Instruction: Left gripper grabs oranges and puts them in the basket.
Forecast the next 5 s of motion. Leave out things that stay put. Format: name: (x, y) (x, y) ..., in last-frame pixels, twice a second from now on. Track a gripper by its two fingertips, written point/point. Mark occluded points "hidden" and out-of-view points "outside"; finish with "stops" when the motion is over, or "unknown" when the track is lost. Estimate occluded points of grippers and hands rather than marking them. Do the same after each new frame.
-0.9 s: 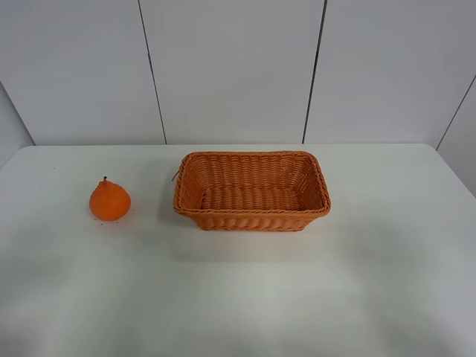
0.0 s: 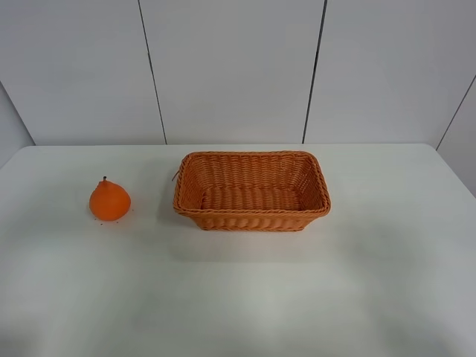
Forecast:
orange fruit with stem: (110, 200) (110, 200) (110, 200) (110, 200) (110, 200) (109, 201) (111, 161) (139, 133) (207, 150) (221, 167) (234, 183)
black left gripper: outside outside outside (87, 173)/(117, 176) (91, 179)/(114, 184) (95, 185)/(111, 192) (97, 145)/(114, 153) (127, 117)/(143, 126) (198, 132)/(214, 141) (209, 141)/(234, 150) (220, 150)/(253, 159)

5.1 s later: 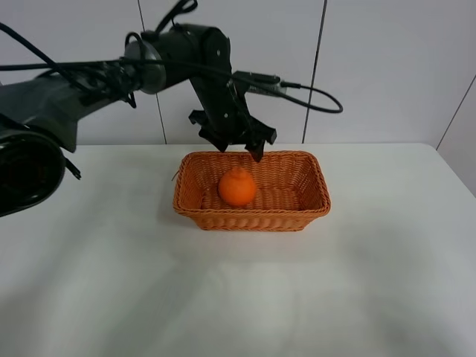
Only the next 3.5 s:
black left gripper: (222, 152)/(258, 161) (189, 127)/(226, 136) (125, 121)/(164, 126) (60, 117)/(101, 117) (20, 88)/(70, 88) outside outside outside

